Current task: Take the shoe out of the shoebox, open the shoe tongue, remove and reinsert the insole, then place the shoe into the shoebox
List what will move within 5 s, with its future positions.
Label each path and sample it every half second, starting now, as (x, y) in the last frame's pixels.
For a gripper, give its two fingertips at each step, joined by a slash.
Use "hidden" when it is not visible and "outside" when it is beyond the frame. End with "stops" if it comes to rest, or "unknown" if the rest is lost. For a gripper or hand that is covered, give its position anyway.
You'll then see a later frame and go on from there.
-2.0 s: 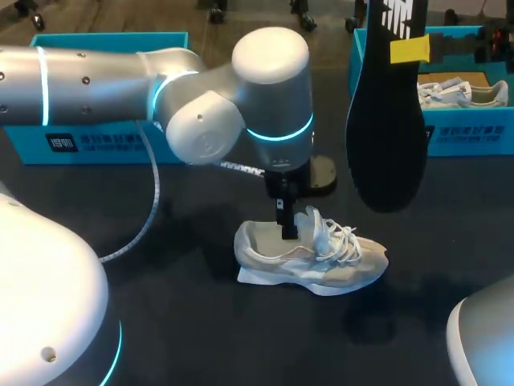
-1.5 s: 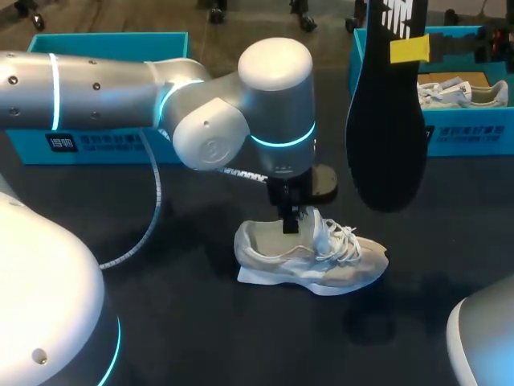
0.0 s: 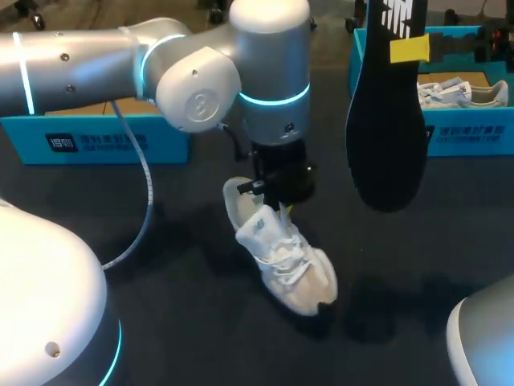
white and beige sneaker: (281, 251) (274, 259) (270, 267) (275, 268) (280, 270) stops
robot's left gripper: (280, 216)/(278, 217) (274, 228)/(272, 228) (284, 239)/(281, 239) (296, 245)/(293, 245) (327, 218)/(292, 223) (321, 184)/(279, 202) (323, 161)/(287, 189) (319, 154)/(290, 187) (314, 129)/(299, 168) (297, 121)/(294, 160) (292, 120)/(291, 159)

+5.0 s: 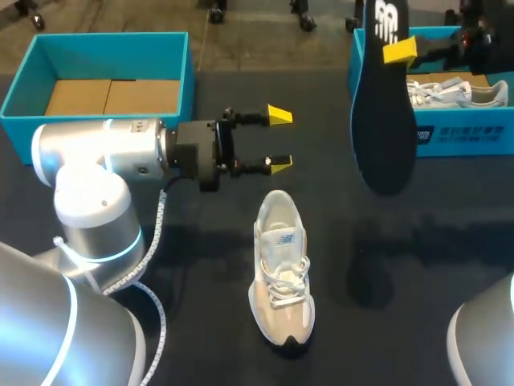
black and blue insole: (384, 98) (366, 121) (359, 125) (348, 124) (336, 125) (329, 127) (328, 128) (329, 127) (329, 124) (325, 124) (303, 125)
robot's left gripper: (292, 120)/(291, 159) (294, 110)/(291, 147) (294, 106)/(290, 142) (297, 104)/(293, 142) (305, 100)/(302, 137) (313, 102)/(309, 139) (322, 109)/(319, 134) (327, 111)/(325, 127) (329, 117)/(328, 119) (326, 119)/(326, 121) (302, 115)/(302, 118)
robot's right gripper: (383, 59)/(382, 60) (358, 85)/(358, 86) (351, 91)/(351, 92) (342, 91)/(342, 92) (331, 91)/(331, 92) (326, 93)/(326, 94) (327, 93)/(327, 94) (327, 93)/(327, 94) (327, 93)/(327, 94) (329, 83)/(329, 98) (341, 75)/(342, 112)

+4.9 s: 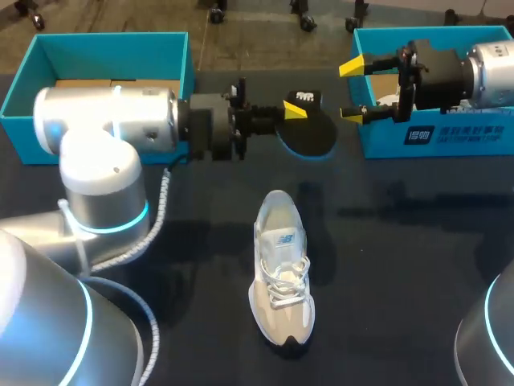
black and blue insole: (306, 126) (293, 121) (281, 115) (270, 108) (265, 106) (268, 110) (277, 117) (278, 129) (271, 138) (271, 141) (274, 144)
robot's left gripper: (306, 117)/(306, 120) (287, 113)/(287, 116) (281, 113)/(280, 117) (270, 111)/(270, 114) (261, 110)/(262, 111) (267, 107)/(267, 107) (278, 113)/(279, 113) (278, 120)/(278, 119) (272, 125)/(272, 124) (272, 128)/(273, 126) (278, 138)/(278, 136)
robot's right gripper: (339, 76)/(340, 111) (341, 75)/(342, 111) (341, 75)/(342, 111) (341, 75)/(342, 111) (341, 74)/(342, 111) (342, 78)/(346, 112) (346, 79)/(361, 111) (342, 85)/(367, 113) (328, 85)/(364, 107) (319, 92)/(362, 109) (284, 102)/(333, 113)

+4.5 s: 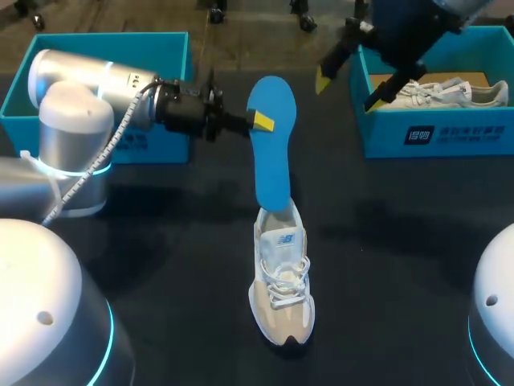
black and blue insole: (271, 141) (274, 144) (277, 148) (279, 151) (279, 148) (279, 146) (275, 138) (267, 122) (259, 105) (250, 107) (244, 112)
robot's left gripper: (272, 128)/(273, 126) (278, 138)/(278, 136) (279, 137)/(280, 136) (279, 137)/(280, 136) (279, 138)/(280, 136) (279, 138)/(280, 136) (277, 127)/(277, 127) (264, 118)/(264, 118) (257, 109)/(257, 110) (255, 110)/(254, 111) (243, 120)/(242, 123)
robot's right gripper: (319, 92)/(362, 109) (284, 102)/(333, 113) (263, 109)/(315, 118) (247, 118)/(300, 122) (272, 108)/(324, 118) (293, 114)/(338, 132) (297, 119)/(331, 144) (307, 116)/(330, 145) (315, 120)/(328, 149) stops

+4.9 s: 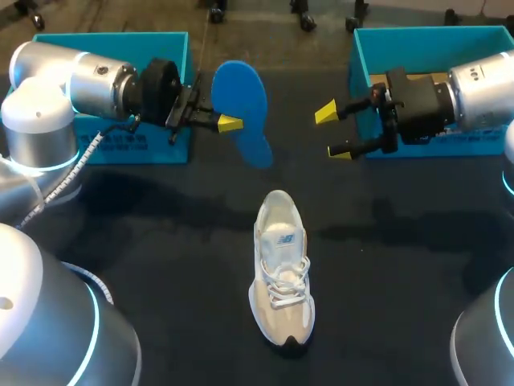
black and blue insole: (243, 111) (248, 116) (253, 121) (258, 127) (263, 127) (269, 128) (274, 128) (279, 128) (283, 129) (285, 132) (287, 133)
robot's left gripper: (243, 120)/(242, 122) (243, 119)/(242, 122) (255, 112)/(255, 115) (260, 124)/(259, 126) (260, 131)/(260, 133) (267, 124)/(267, 127) (273, 123)/(273, 125) (279, 124)/(279, 126) (283, 124)/(283, 126) (284, 127)/(284, 129) (280, 125)/(280, 137)
robot's right gripper: (316, 122)/(328, 151) (316, 121)/(328, 151) (316, 121)/(328, 151) (316, 121)/(328, 151) (316, 121)/(328, 150) (305, 128)/(318, 155) (290, 131)/(303, 160) (277, 133)/(287, 158) (280, 143)/(284, 152) (282, 145)/(284, 151) (286, 146)/(287, 148)

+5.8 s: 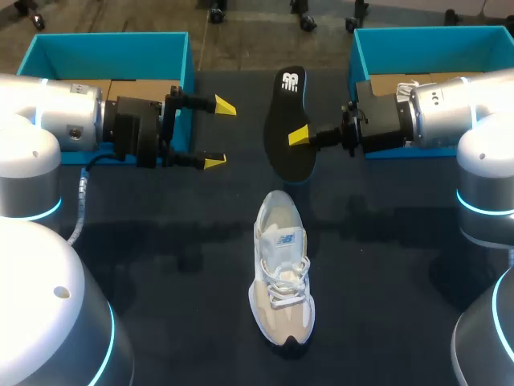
black and blue insole: (289, 128) (298, 126) (301, 133) (305, 143) (306, 149) (300, 152) (289, 154) (285, 154) (278, 156) (280, 156) (284, 160)
robot's left gripper: (234, 114)/(225, 156) (219, 124)/(211, 173) (219, 129)/(209, 178) (219, 158)/(214, 204) (224, 167)/(213, 208) (224, 184)/(217, 225) (221, 200)/(215, 240) (224, 202)/(217, 241) (226, 207)/(219, 245) (229, 212)/(224, 250) (234, 212)/(230, 250)
robot's right gripper: (290, 142)/(290, 143) (299, 145)/(299, 146) (302, 153)/(302, 154) (304, 164)/(305, 165) (308, 171)/(308, 172) (300, 173)/(300, 173) (288, 175)/(288, 176) (284, 176)/(284, 177) (276, 179)/(276, 179) (278, 179)/(278, 179) (280, 187)/(280, 187)

